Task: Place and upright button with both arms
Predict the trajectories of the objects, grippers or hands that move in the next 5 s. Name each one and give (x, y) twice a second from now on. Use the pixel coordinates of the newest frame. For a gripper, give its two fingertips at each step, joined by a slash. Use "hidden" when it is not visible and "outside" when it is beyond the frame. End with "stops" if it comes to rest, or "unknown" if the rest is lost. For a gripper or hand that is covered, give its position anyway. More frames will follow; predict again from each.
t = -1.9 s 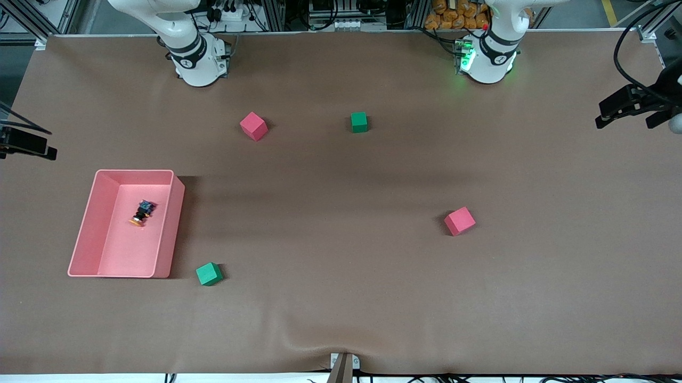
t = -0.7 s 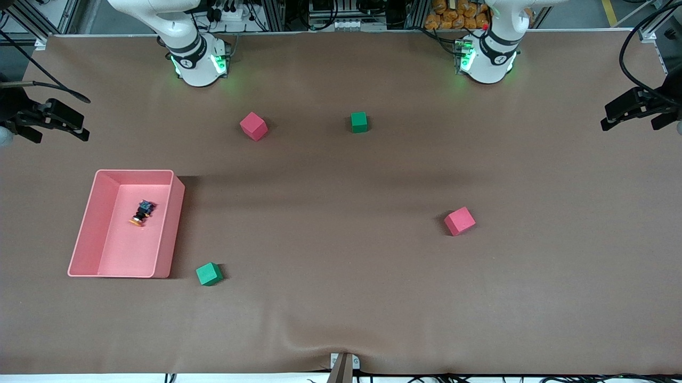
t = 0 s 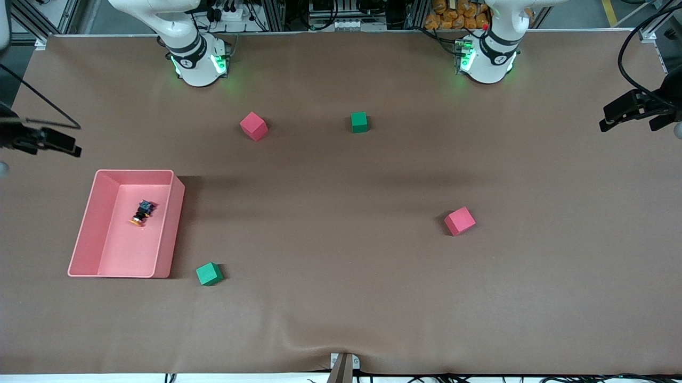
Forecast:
black push button with orange cap: (143, 213) (143, 213) (143, 213) (143, 213) (142, 213) (135, 213) (146, 209) (236, 204) (325, 199) hidden hidden
robot's left gripper: (605, 127)/(652, 125) (601, 129)/(647, 128) (596, 134)/(640, 132) (591, 143)/(635, 141) (589, 145)/(632, 143) (591, 145)/(633, 143) (591, 145)/(634, 143) (587, 154)/(629, 152) (572, 171)/(611, 169) (514, 184)/(551, 180) (450, 184)/(483, 180)
robot's right gripper: (39, 151)/(78, 153) (81, 198)/(113, 202) (114, 211)/(141, 212) (123, 216)/(149, 216) (133, 218)/(153, 218) (131, 220)/(141, 220) (122, 217)/(132, 217) (237, 215)/(248, 216) (322, 205)/(332, 205) (339, 203)/(349, 203) (322, 205)/(351, 206)

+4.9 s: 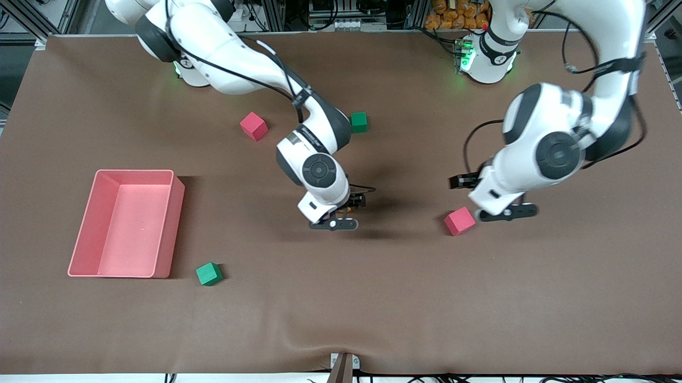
black push button with orange cap: hidden hidden (345, 199) (345, 199) hidden hidden hidden hidden hidden (343, 213) (342, 213)
robot's left gripper: (459, 185)/(493, 180) (412, 188)/(444, 183) (361, 204)/(390, 198) (344, 195)/(370, 192) (338, 195)/(363, 193) (335, 196)/(358, 194) (336, 194)/(352, 193) (335, 195)/(347, 193) (332, 201)/(344, 197) (336, 213)/(346, 208) (337, 219)/(348, 214)
robot's right gripper: (328, 206)/(355, 205) (227, 203)/(263, 212) (82, 170)/(121, 182) (27, 125)/(70, 135) (32, 134)/(74, 144) (42, 134)/(83, 141) (34, 134)/(76, 138) stops

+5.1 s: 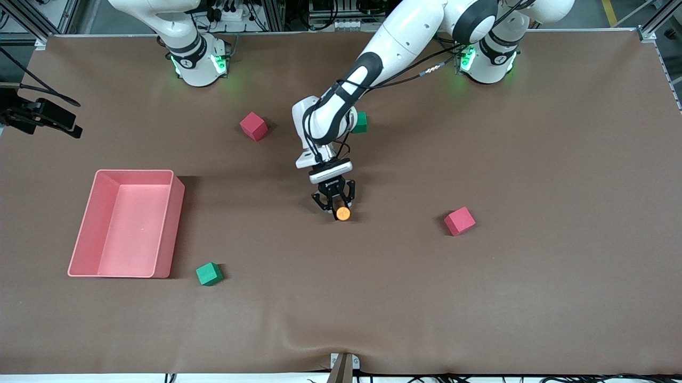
robot's left gripper: (337, 219)/(349, 214) (337, 212)/(348, 209) (330, 211)/(353, 203) (310, 188)/(336, 177) (306, 142)/(338, 128) (448, 141)/(492, 127) (471, 144)/(516, 131) (471, 144)/(516, 131) (509, 149)/(558, 141) (551, 172)/(592, 165) (546, 162)/(586, 155)

